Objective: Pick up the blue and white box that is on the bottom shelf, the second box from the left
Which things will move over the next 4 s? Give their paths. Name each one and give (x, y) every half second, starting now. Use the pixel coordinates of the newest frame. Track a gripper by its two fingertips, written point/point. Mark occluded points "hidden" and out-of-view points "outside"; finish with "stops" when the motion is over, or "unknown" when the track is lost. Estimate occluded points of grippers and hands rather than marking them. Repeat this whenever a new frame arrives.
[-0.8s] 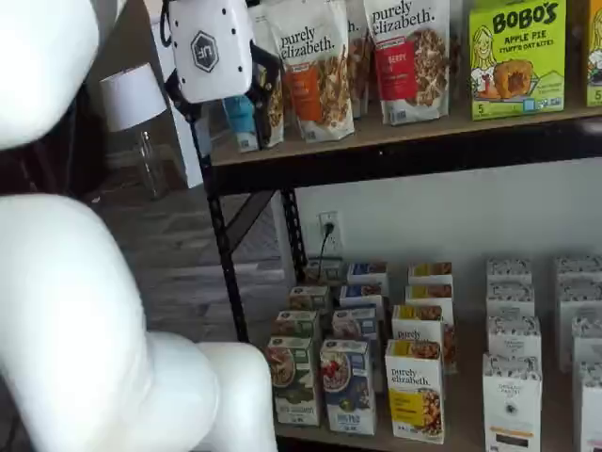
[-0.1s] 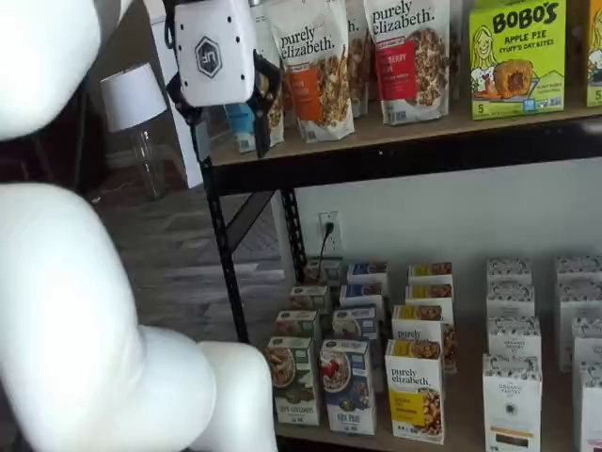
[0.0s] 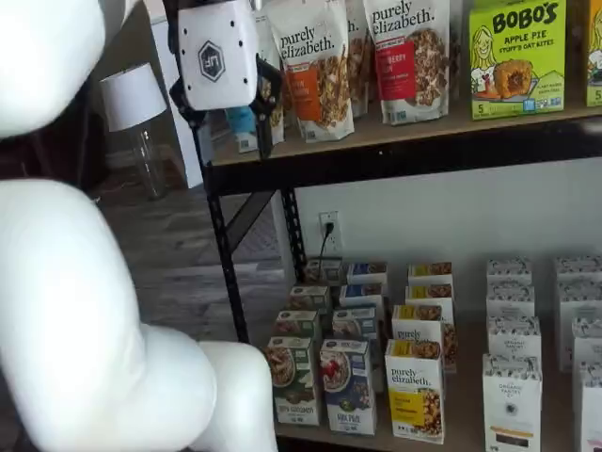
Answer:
gripper: (208, 156)/(262, 153) (222, 196)/(273, 193) (235, 236)/(282, 232) (246, 258)/(292, 256) (254, 275)/(298, 274) (258, 298)/(300, 297) (263, 315)/(305, 315) (268, 330)/(309, 332) (278, 337)/(317, 337)

